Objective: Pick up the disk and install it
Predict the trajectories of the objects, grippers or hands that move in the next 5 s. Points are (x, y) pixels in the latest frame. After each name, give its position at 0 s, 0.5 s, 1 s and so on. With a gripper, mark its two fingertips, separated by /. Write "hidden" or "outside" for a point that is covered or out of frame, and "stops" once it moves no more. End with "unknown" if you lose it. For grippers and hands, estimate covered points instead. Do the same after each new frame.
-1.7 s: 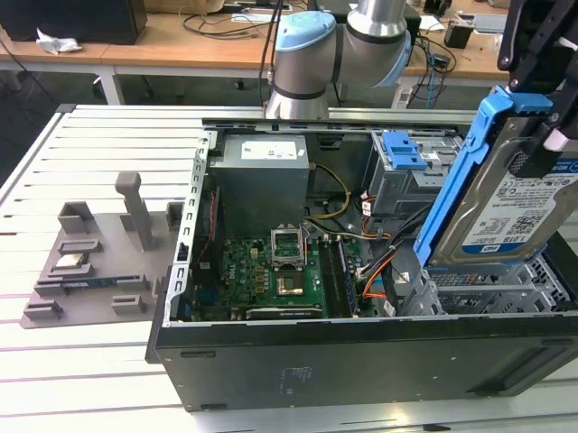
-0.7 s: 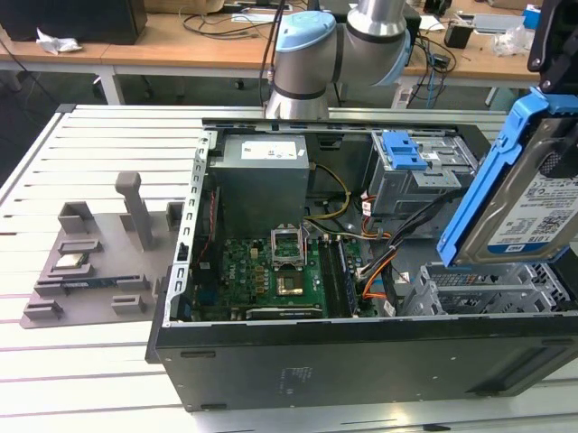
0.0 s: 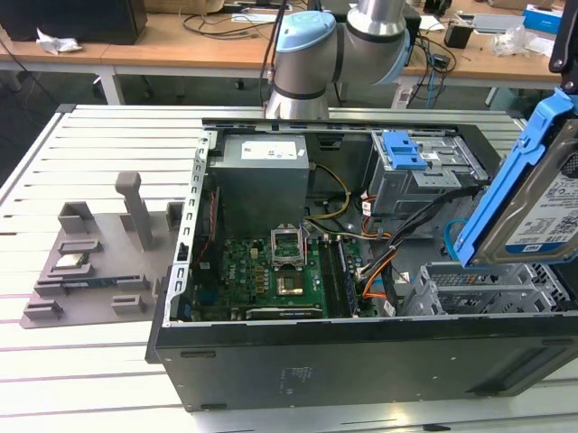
hard disk in blue caddy: (557, 185) (569, 187) (575, 191) (571, 195) (562, 194) (558, 196) (555, 199) (550, 203) (543, 205) (535, 207) (527, 209)
black robot gripper: (566, 161)/(576, 174) outside outside (576, 171)/(576, 184) (568, 172)/(576, 185) (563, 175)/(573, 188) (560, 179)/(571, 191) (555, 184)/(566, 197) (548, 186)/(558, 199) (539, 188)/(549, 201) (530, 190)/(540, 203)

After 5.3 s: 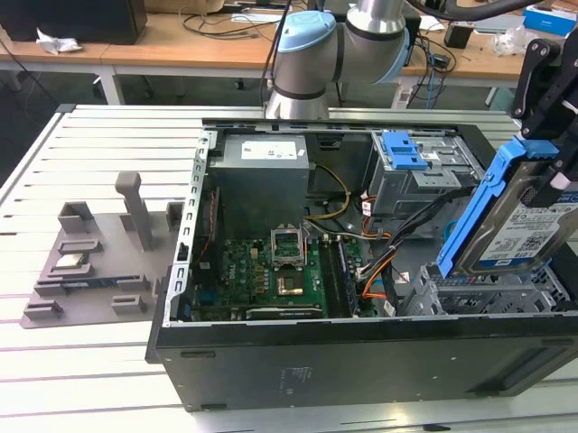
hard disk in blue caddy: (522, 210) (522, 210) (521, 211) (520, 212) (517, 217) (512, 223) (509, 227) (503, 236) (495, 248) (487, 259) (481, 268)
black robot gripper: (525, 191)/(535, 204) (525, 191)/(535, 204) (524, 192)/(534, 205) (523, 193)/(533, 206) (519, 197)/(529, 210) (514, 203)/(524, 215) (510, 207)/(520, 219) (504, 216)/(513, 228) (496, 227)/(505, 239) (487, 240)/(496, 251) (484, 244)/(491, 255)

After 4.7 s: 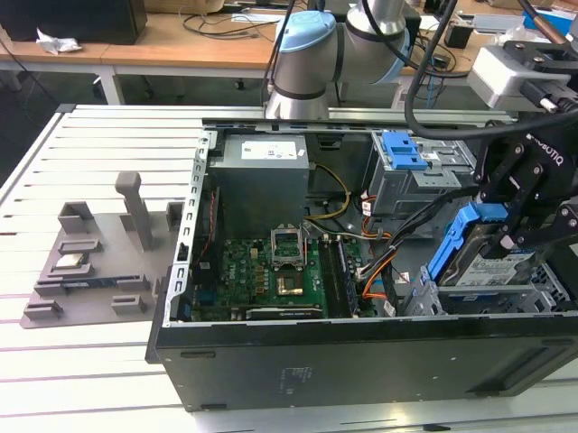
hard disk in blue caddy: (484, 263) (480, 271) (475, 278) (471, 286) (466, 293) stops
black robot gripper: (484, 244)/(492, 256) (483, 243)/(491, 254) (482, 242)/(489, 252) (482, 241)/(488, 249) (481, 240)/(486, 247) (483, 238)/(488, 244) (487, 236)/(492, 242) (491, 233)/(496, 239) (496, 230)/(501, 236) (502, 228)/(506, 233) (500, 227)/(506, 234)

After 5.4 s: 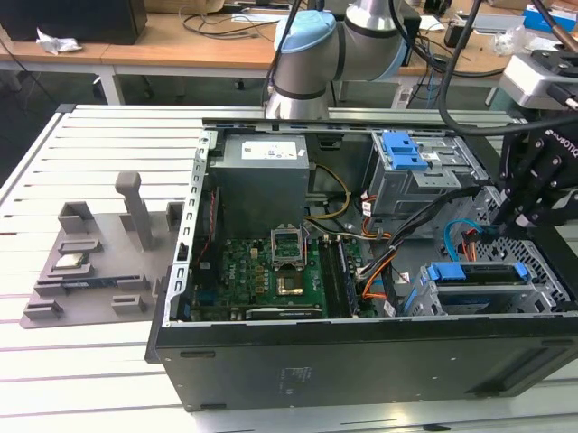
power cable with black connector: (479, 238) (478, 239) (477, 239) (477, 239) (476, 240) (478, 243) (480, 247) (482, 250) stops
black robot gripper: (497, 226)/(505, 235) (495, 227)/(502, 235) (492, 228)/(499, 235) (490, 229)/(496, 236) (488, 230)/(493, 236) (491, 238)/(496, 244) (495, 248)/(500, 254) (498, 256)/(503, 262) (496, 260)/(500, 266) stops

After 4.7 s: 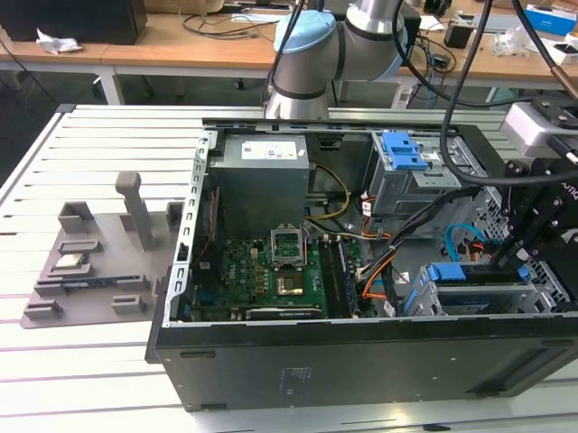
black robot gripper: (496, 260)/(500, 266) (495, 260)/(499, 267) (494, 261)/(498, 267) (493, 262)/(498, 268) (497, 255)/(502, 262) (504, 243)/(510, 250) (510, 231)/(517, 239) (512, 230)/(518, 238) (509, 228)/(517, 240) (500, 223)/(514, 245) (485, 228)/(497, 251)

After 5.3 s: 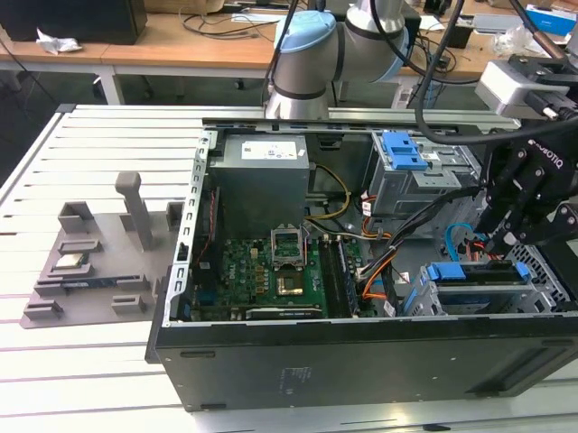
black robot gripper: (481, 230)/(493, 253) (483, 239)/(490, 248) (484, 242)/(490, 250) (484, 248)/(490, 255) (481, 255)/(487, 261) (480, 258)/(485, 265) (479, 261)/(483, 267) (478, 262)/(482, 268) (477, 262)/(482, 269) (477, 260)/(483, 267) (478, 255)/(486, 263)

